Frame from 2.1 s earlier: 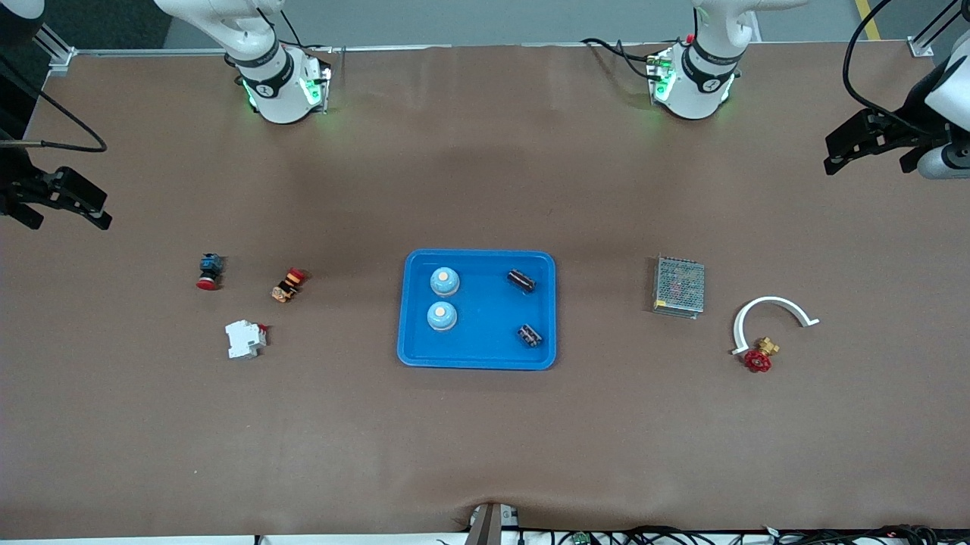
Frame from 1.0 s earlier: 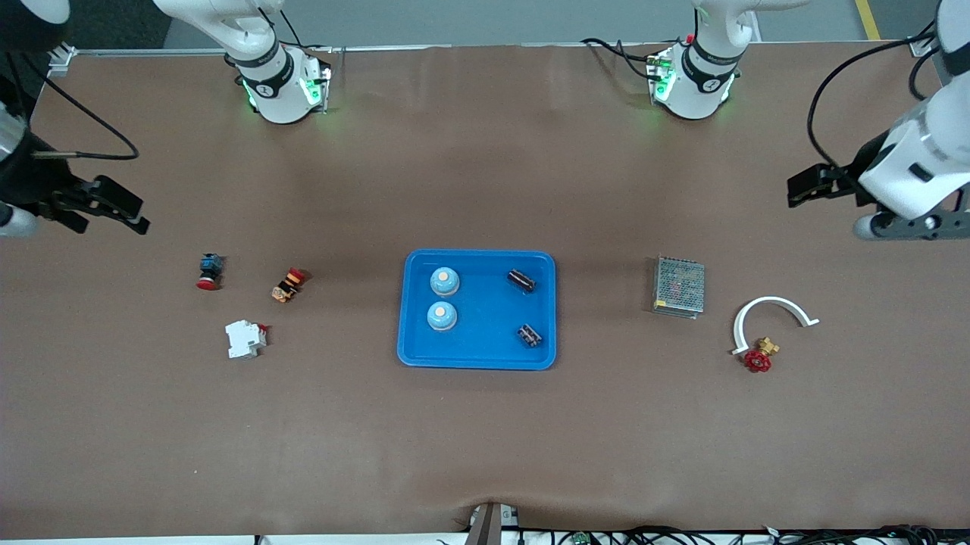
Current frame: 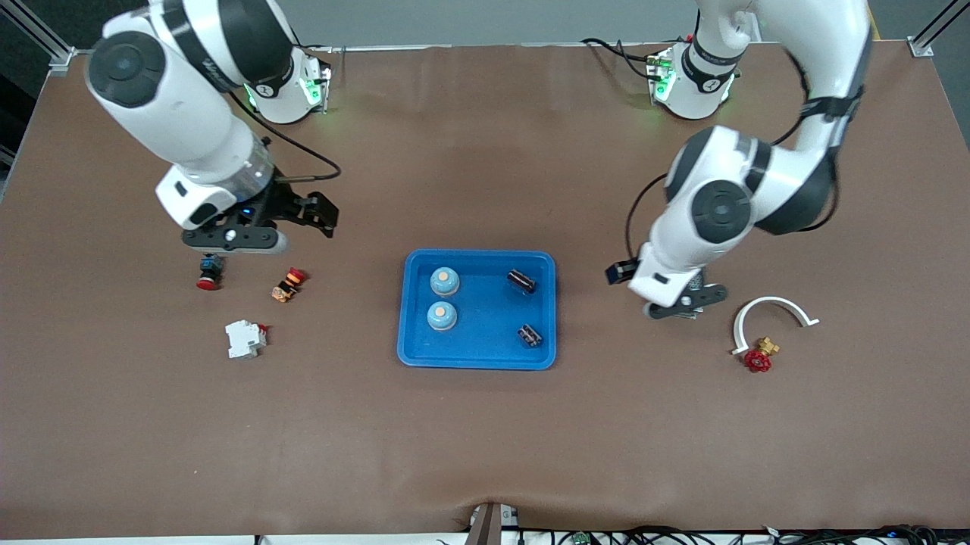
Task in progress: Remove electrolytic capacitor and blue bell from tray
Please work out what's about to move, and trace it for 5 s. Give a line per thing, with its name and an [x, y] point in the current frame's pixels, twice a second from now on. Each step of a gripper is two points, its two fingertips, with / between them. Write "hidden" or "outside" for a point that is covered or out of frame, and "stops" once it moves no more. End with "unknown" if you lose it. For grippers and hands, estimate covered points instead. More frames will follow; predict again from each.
black electrolytic capacitor: [520, 280] [520, 280] [520, 280] [520, 280] hidden hidden [542, 307] [589, 311] [649, 309] [710, 306] [750, 297]
robot's left gripper: [617, 279]/[662, 265] [539, 282]/[572, 264] [521, 295]/[543, 280] [516, 289]/[535, 275] [516, 287]/[530, 277] [524, 300]/[534, 293] [548, 310]/[558, 301] [596, 315]/[607, 307] [660, 315]/[673, 307] [720, 309]/[734, 302] [758, 295]/[771, 288]
robot's right gripper: [279, 231]/[331, 233] [320, 252]/[370, 254] [345, 261]/[394, 262] [367, 275]/[414, 275] [394, 284]/[439, 282] [403, 286]/[445, 284] [410, 285]/[450, 282] [416, 281]/[456, 277] [421, 278]/[460, 274] stops

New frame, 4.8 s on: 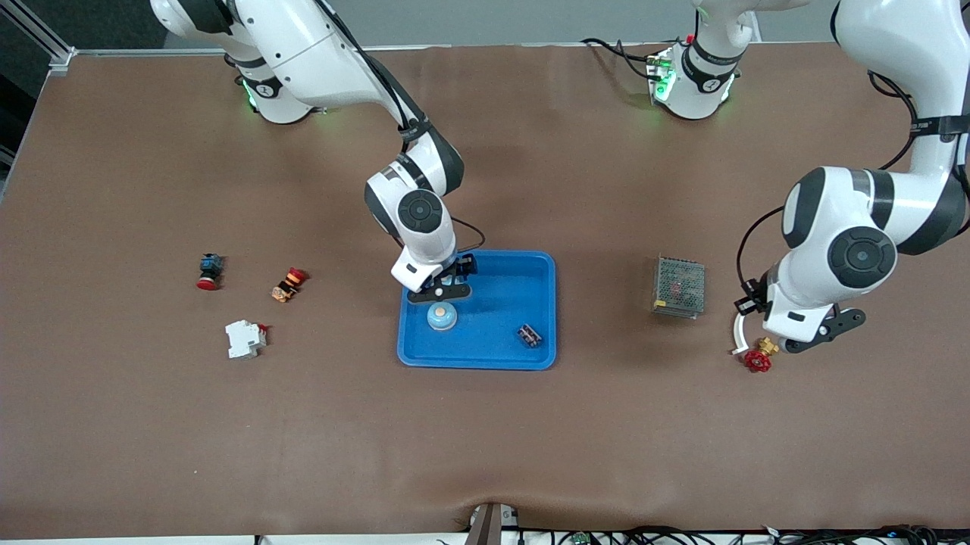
light blue bell: [444, 282] [444, 282] [444, 281] [444, 281] [444, 280] [372, 295] [291, 317] [217, 340] [183, 359] [196, 362] [198, 362]
black electrolytic capacitor: [749, 304] [754, 285] [757, 272] [758, 267] [759, 262] [759, 262] hidden hidden [759, 262] stops
robot's left gripper: [750, 303]/[763, 296] [755, 275]/[769, 269] [759, 263]/[771, 257] [760, 264]/[773, 258] [754, 267]/[770, 260] [750, 285]/[788, 268] [728, 306]/[766, 282] [636, 324]/[666, 293] [565, 329]/[592, 298] [519, 331]/[541, 309] [518, 337]/[538, 317]
robot's right gripper: [425, 281]/[463, 276] [426, 283]/[464, 278] [428, 283]/[463, 279] [433, 284]/[460, 281] [433, 282]/[460, 278] [360, 294]/[391, 284] [248, 327]/[276, 306] [175, 353]/[198, 326] [170, 374]/[187, 347] [186, 376]/[200, 349] [190, 375]/[204, 349]

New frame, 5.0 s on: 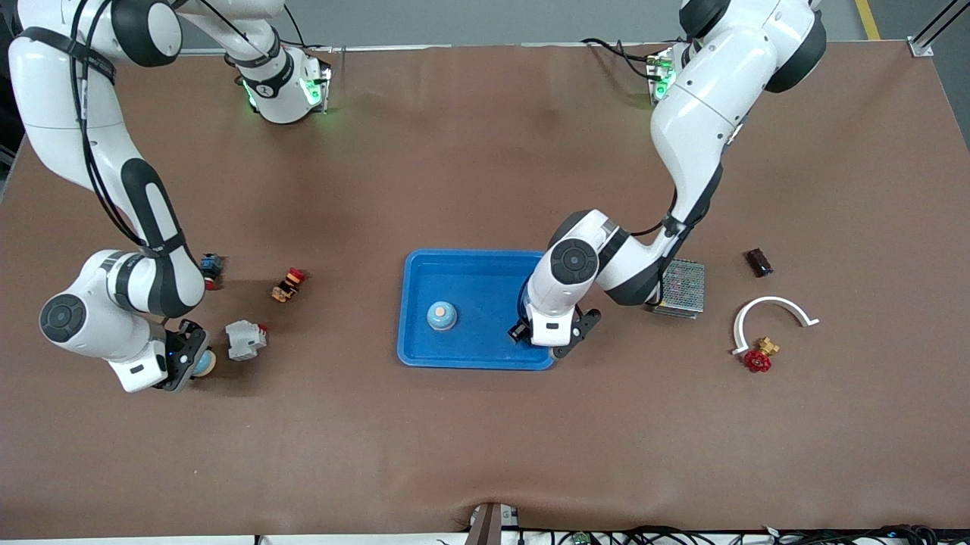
black electrolytic capacitor: [529, 336] [529, 336] [529, 336] [529, 336] [546, 339] [652, 339] [734, 336] [810, 332] [814, 332] [805, 330] [791, 328]
robot's left gripper: [517, 337]/[537, 317] [517, 334]/[533, 318] [518, 337]/[533, 323] [524, 341]/[533, 331] [545, 344]/[556, 333] [651, 339]/[663, 328] [739, 332]/[751, 322] [805, 326]/[817, 317] [819, 331]/[831, 323] [798, 329]/[810, 322] [783, 324]/[795, 318]
robot's right gripper: [190, 375]/[205, 349] [186, 379]/[207, 345] [182, 379]/[205, 342] [172, 380]/[202, 343] [210, 363]/[249, 334] [249, 343]/[294, 328] [324, 316]/[371, 314] [383, 315]/[427, 320] [399, 319]/[441, 324] [413, 314]/[454, 317] [418, 311]/[458, 313]

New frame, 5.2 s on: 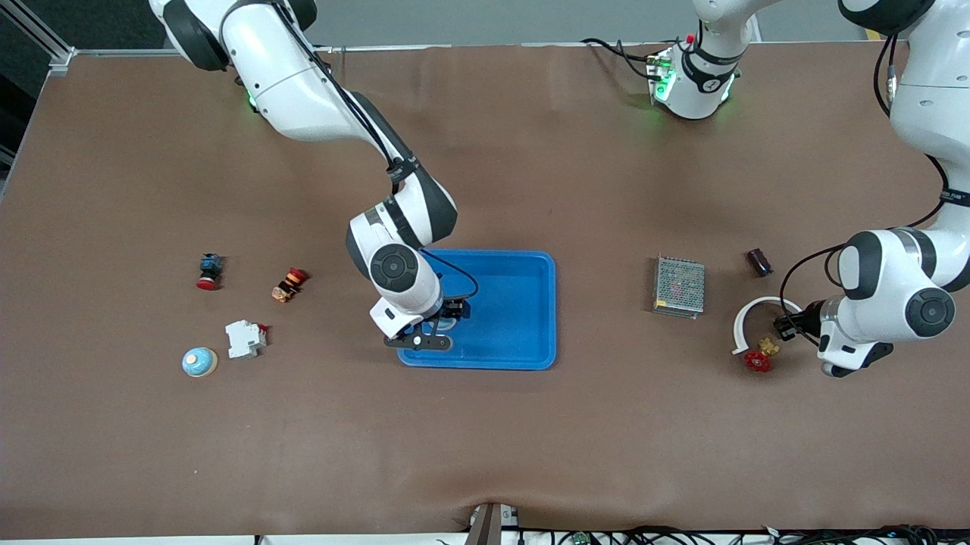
light blue bell: [441, 316] [441, 316] [441, 316] [441, 316] [441, 316] [440, 313] [383, 298] [303, 297] [222, 301] [225, 298] [237, 288]
robot's left gripper: [780, 324]/[792, 318] [769, 332]/[802, 315] [783, 343]/[823, 325] [814, 336]/[862, 318] [822, 299]/[877, 280] [821, 245]/[884, 230] [827, 200]/[897, 190] [828, 178]/[897, 170] [822, 178]/[890, 171] stops
robot's right gripper: [417, 314]/[457, 316] [419, 316]/[458, 317] [421, 315]/[460, 316] [421, 317]/[460, 318] [427, 318]/[453, 319] [426, 315]/[453, 315] [375, 293]/[405, 286] [265, 308]/[294, 290] [203, 315]/[227, 292] [210, 310]/[232, 288] [229, 298]/[249, 278]

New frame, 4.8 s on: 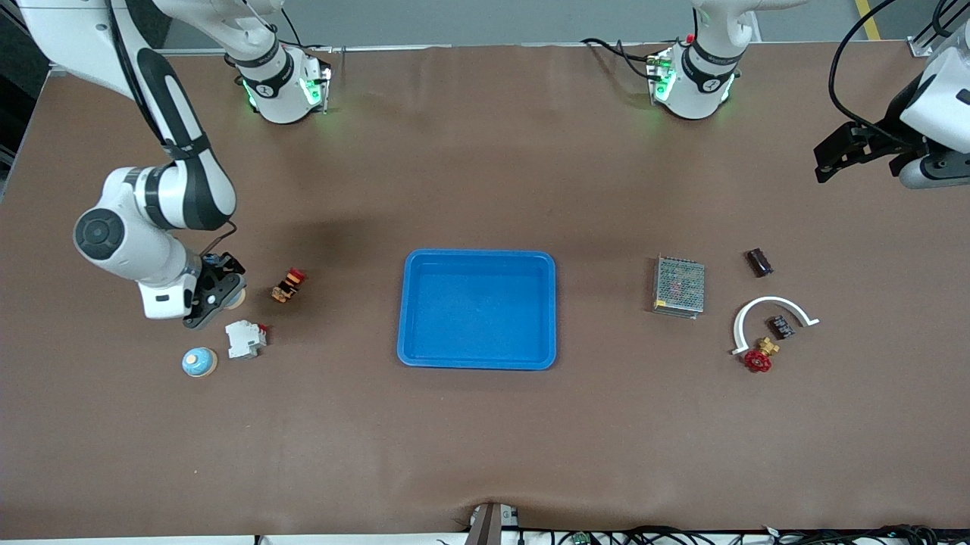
light blue bell: [230, 294] [244, 283] [250, 277] stops
robot's left gripper: [821, 178]/[889, 171] [810, 176]/[878, 171] [803, 176]/[871, 172] [803, 174]/[871, 169] [801, 171]/[869, 166] [797, 170]/[865, 166] [793, 170]/[861, 166] [786, 170]/[853, 167] stops
robot's right gripper: [219, 306]/[240, 285] [235, 292]/[254, 272] [240, 287]/[259, 267] [243, 286]/[262, 267] [245, 287]/[264, 268] [243, 290]/[266, 266] [233, 294]/[261, 266] [194, 301]/[228, 273] [157, 310]/[203, 289] [105, 296]/[163, 280] [56, 262]/[121, 253]

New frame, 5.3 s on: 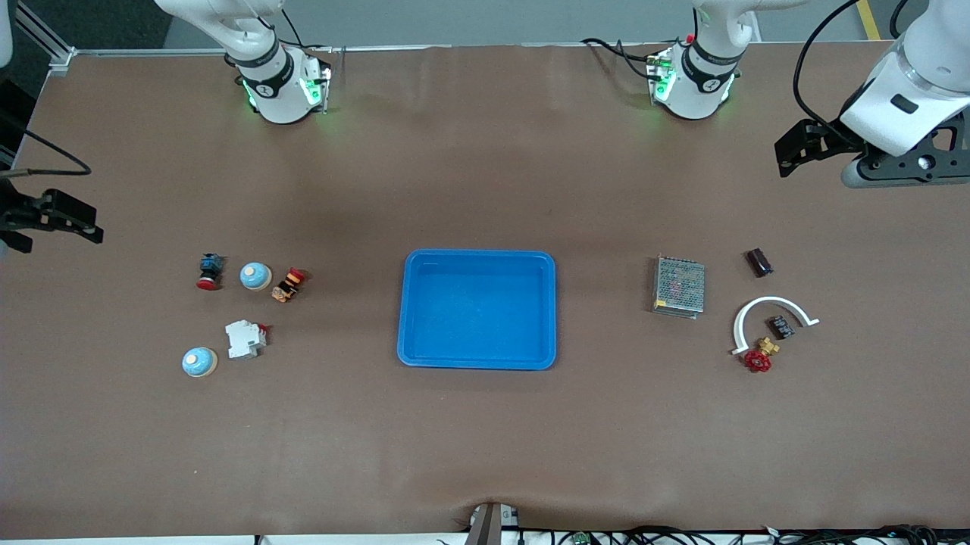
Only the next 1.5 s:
robot's right gripper: [34, 247]/[100, 238] [17, 217]/[86, 215] [17, 229]/[85, 230] [11, 235]/[81, 233]

